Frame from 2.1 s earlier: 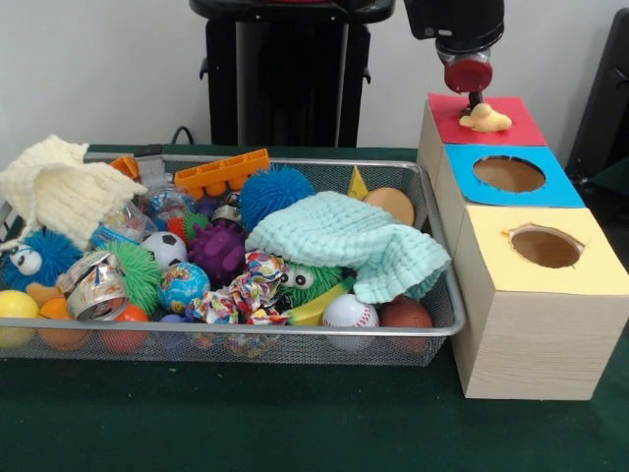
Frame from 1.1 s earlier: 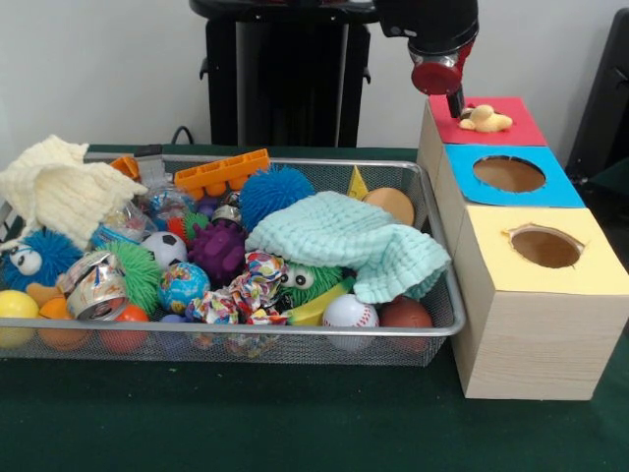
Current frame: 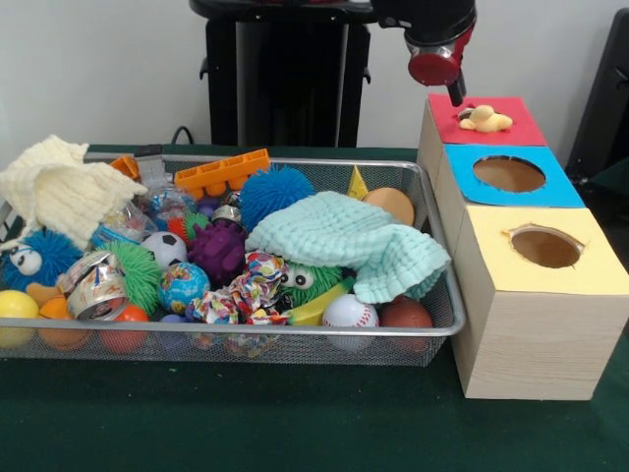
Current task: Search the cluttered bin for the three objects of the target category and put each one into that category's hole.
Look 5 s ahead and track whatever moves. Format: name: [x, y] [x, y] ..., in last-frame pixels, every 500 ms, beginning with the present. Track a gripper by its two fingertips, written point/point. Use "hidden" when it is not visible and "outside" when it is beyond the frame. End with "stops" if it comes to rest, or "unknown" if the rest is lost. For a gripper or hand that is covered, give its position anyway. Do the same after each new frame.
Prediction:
yellow toy duck: [486, 120] [486, 120] [486, 120] [486, 120] [485, 120] [483, 120] [480, 121] [476, 123] stops
gripper: [462, 100]/[462, 100] [466, 106]/[466, 106] [476, 113]/[476, 113] [487, 121]/[487, 121] [502, 125]/[502, 125] [502, 126]/[502, 126] [498, 127]/[498, 127] [488, 128]/[488, 128] [477, 130]/[477, 130] [477, 136]/[477, 136] [480, 129]/[480, 129]

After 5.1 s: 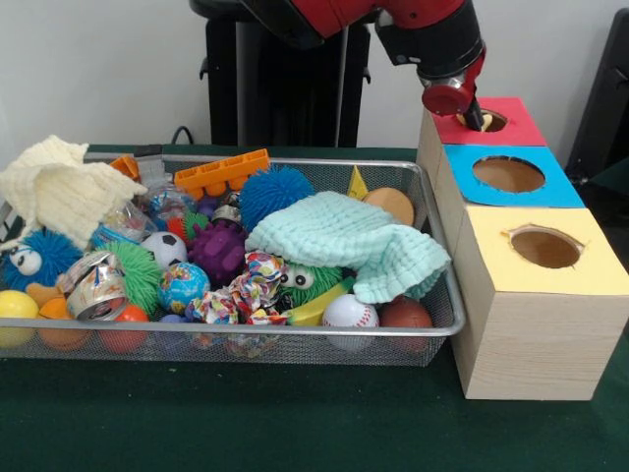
gripper: [480, 129]/[480, 129] [485, 118]/[485, 118] [481, 101]/[481, 101] [466, 85]/[466, 85] [436, 74]/[436, 74] [383, 94]/[383, 94] [322, 111]/[322, 111] [268, 133]/[268, 133] [220, 166]/[220, 166] [167, 222]/[167, 222] [127, 256]/[127, 256]

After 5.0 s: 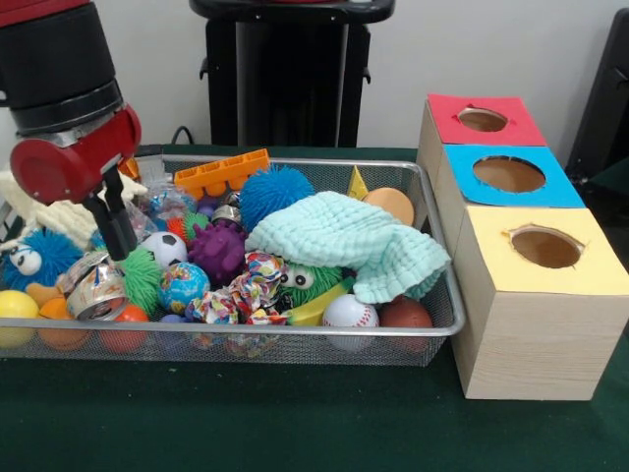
crushed silver can: [94, 286] [94, 286] [94, 286] [94, 286] [94, 286] [94, 286] [94, 286] [94, 286] [97, 286] [110, 284] [114, 277]
gripper: [127, 256]/[127, 256] [116, 274]/[116, 274] [118, 295]/[118, 295] [107, 297]/[107, 297] [77, 282]/[77, 282] [93, 261]/[88, 288] [91, 255]/[87, 281] [62, 241]/[58, 268] [60, 242]/[56, 270] [81, 257]/[79, 285] [76, 262]/[74, 290]

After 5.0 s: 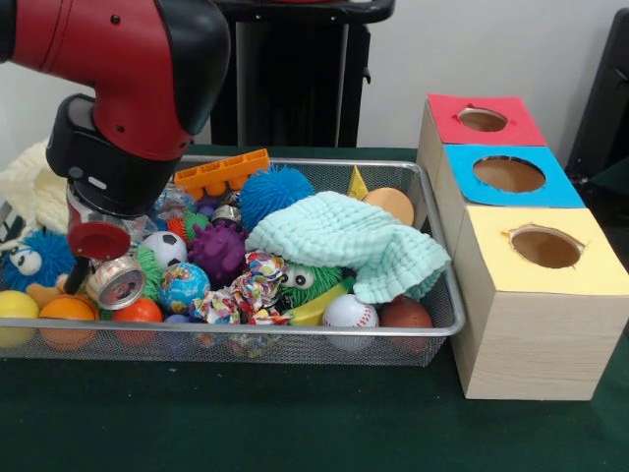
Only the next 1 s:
crushed silver can: [114, 277] [105, 281] [97, 283]
gripper: [75, 262]/[74, 290] [64, 266]/[62, 295] [42, 274]/[40, 303]

